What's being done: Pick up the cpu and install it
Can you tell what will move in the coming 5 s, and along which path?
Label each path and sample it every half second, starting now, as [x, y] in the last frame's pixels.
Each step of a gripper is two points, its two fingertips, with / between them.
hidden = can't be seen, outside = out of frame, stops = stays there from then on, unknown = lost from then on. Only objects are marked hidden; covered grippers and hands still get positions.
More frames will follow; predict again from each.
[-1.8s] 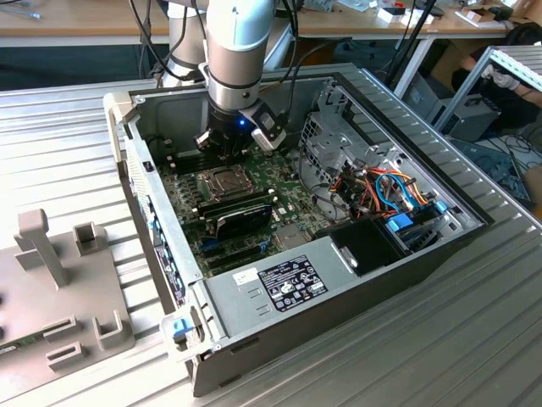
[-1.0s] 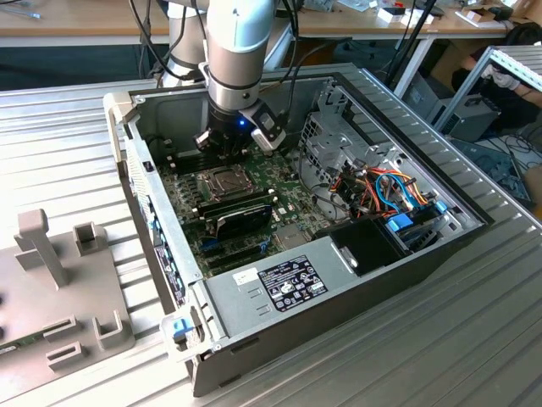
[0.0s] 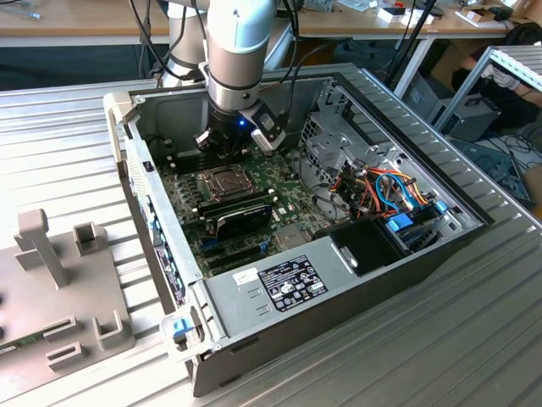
gripper: [229, 158]/[228, 158] [229, 157]/[228, 157] [229, 154]/[229, 154] [230, 148]/[230, 148] [230, 147]/[230, 147] [229, 150]/[229, 151] [228, 157]/[227, 157] [229, 163]/[229, 163] [229, 163]/[229, 163] [230, 165]/[230, 165] [231, 167]/[231, 167]

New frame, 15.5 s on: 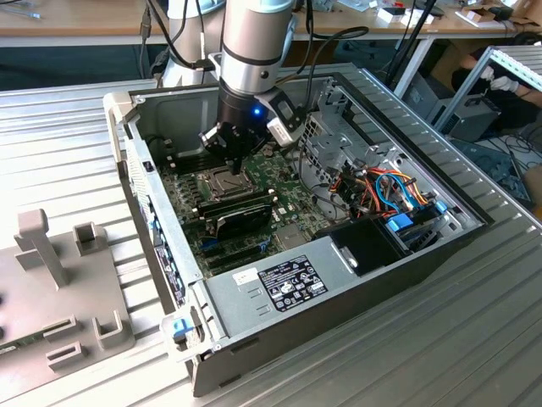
gripper: [236, 168]/[236, 169] [236, 169]/[236, 169] [237, 170]/[236, 170] [238, 172]/[238, 172] [239, 174]/[239, 174] [239, 175]/[239, 175] [237, 175]/[237, 175] [235, 176]/[235, 176] [235, 177]/[234, 177] [233, 178]/[232, 178] [229, 179]/[229, 179]

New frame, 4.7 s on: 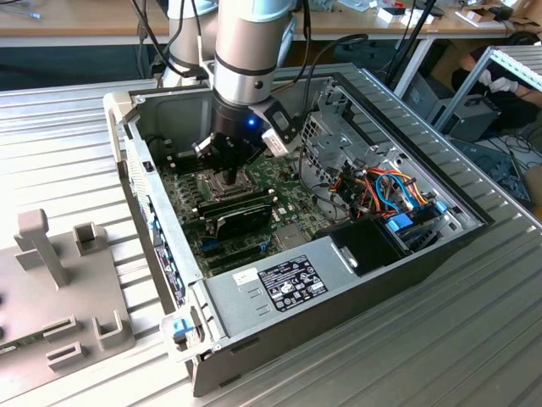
gripper: [231, 178]/[231, 178] [228, 180]/[228, 180] [228, 180]/[228, 180] [228, 180]/[228, 180] [228, 180]/[227, 180] [227, 181]/[227, 181] [225, 182]/[225, 182] [224, 185]/[224, 185] [223, 186]/[222, 187] stops

